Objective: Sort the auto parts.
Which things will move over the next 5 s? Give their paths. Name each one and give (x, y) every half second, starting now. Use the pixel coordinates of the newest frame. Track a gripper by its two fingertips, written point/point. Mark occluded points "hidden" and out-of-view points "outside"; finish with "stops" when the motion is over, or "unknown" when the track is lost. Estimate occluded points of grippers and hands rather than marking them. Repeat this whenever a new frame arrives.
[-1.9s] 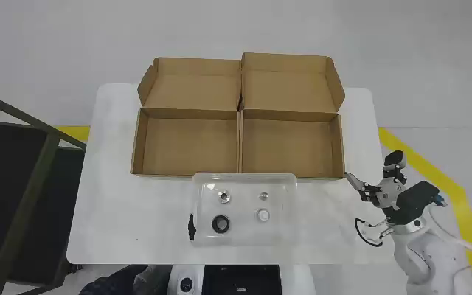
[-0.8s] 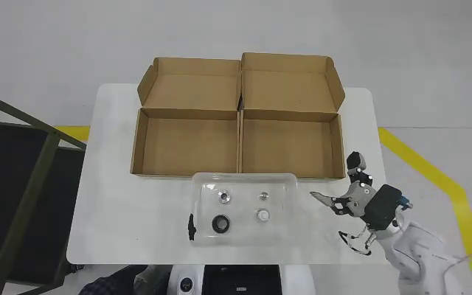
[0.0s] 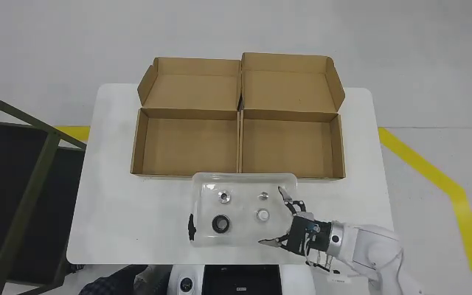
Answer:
white plastic bottle: (263, 215) (263, 215) (263, 215) (263, 215) (263, 214) (266, 194) (270, 169) (277, 149) (275, 143) (266, 144) (260, 143)
robot's right gripper: (259, 245)/(274, 190) (256, 245)/(269, 192) (255, 239)/(265, 197) (255, 223)/(260, 205) (255, 221)/(259, 204) (251, 211)/(257, 192) (260, 175)/(270, 157) (272, 152)/(282, 135) (272, 148)/(283, 131) (256, 151)/(266, 136) (253, 146)/(261, 133)

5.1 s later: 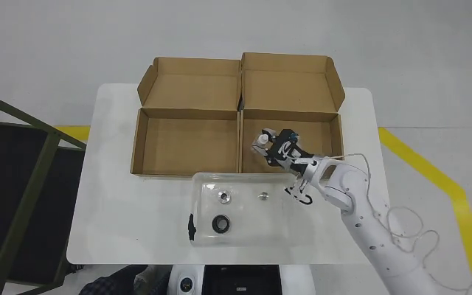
small silver-capped vial: (263, 196) (263, 196) (263, 196) (263, 196) (263, 196) (263, 196) (263, 196) (263, 196) hidden hidden (250, 199)
robot's right gripper: (252, 146)/(261, 134) (248, 143)/(255, 131) (247, 149)/(268, 117) (251, 167)/(276, 116) (256, 222)/(266, 164) (261, 228)/(268, 176) (258, 234)/(262, 184) (257, 215)/(260, 191) (258, 209)/(261, 187) (259, 200)/(260, 193) (246, 202)/(246, 197)

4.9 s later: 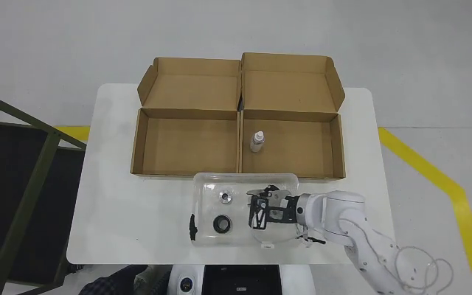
small silver-capped vial: (251, 199) (242, 190) (256, 159) (276, 139) (272, 148) (271, 152) (279, 149) (278, 146) stops
robot's right gripper: (249, 201)/(249, 197) (235, 193)/(237, 188) (253, 157)/(256, 152) (280, 136)/(283, 131) (276, 143)/(279, 138) (268, 153)/(270, 149) (274, 147)/(276, 144) (273, 143)/(275, 140) (273, 143)/(275, 139) (267, 152)/(279, 128) (269, 158)/(291, 114)

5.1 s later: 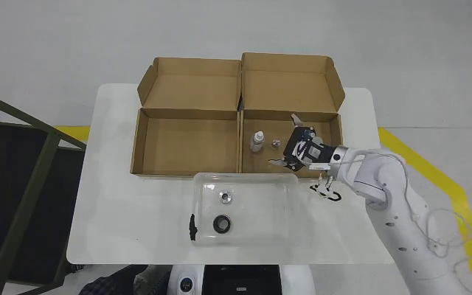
silver metal bushing: (226, 197) (226, 197) (226, 197) (226, 197) (226, 197) (226, 197) (226, 197) hidden hidden (223, 191) (231, 177)
robot's right gripper: (268, 164)/(289, 118) (253, 210)/(268, 156) (239, 226)/(250, 171) (230, 226)/(238, 174) (225, 215)/(229, 186) (224, 211)/(228, 184) (222, 210)/(225, 186) (220, 208)/(223, 188) (220, 202)/(222, 189) (216, 199)/(219, 185) (222, 186)/(226, 170)

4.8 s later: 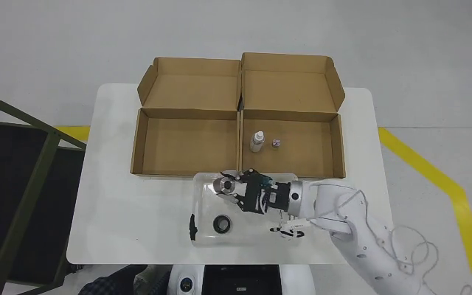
silver metal bushing: (224, 185) (241, 164) (248, 159) (254, 154) (241, 157) (220, 155) (211, 151) (209, 153) (212, 156) (215, 158) (215, 159)
robot's right gripper: (217, 193)/(221, 177) (233, 171)/(238, 155) (247, 162)/(253, 146) (247, 161)/(253, 145) (235, 163)/(241, 148) (210, 162)/(216, 149) (202, 154)/(208, 143) (202, 156)/(207, 145) (207, 160)/(211, 150) (207, 166)/(214, 149) (198, 161)/(209, 132)

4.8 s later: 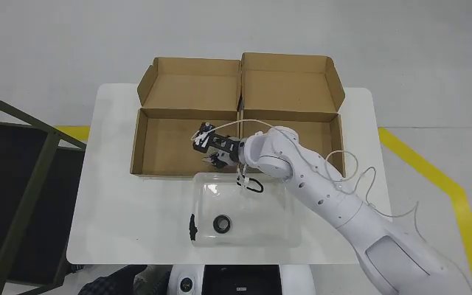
black-rimmed cylindrical part: (222, 223) (222, 223) (222, 223) (222, 223) (222, 223) (222, 223) (221, 218) (219, 211) (217, 203) (218, 189) (227, 160)
robot's right gripper: (203, 162)/(212, 142) (193, 180)/(206, 137) (211, 208)/(215, 172) (225, 235)/(227, 193) (230, 239)/(230, 198) (222, 241)/(221, 201) (218, 234)/(218, 211) (215, 229)/(215, 207) (213, 219)/(215, 194) (210, 205)/(214, 179) (218, 173)/(225, 147)

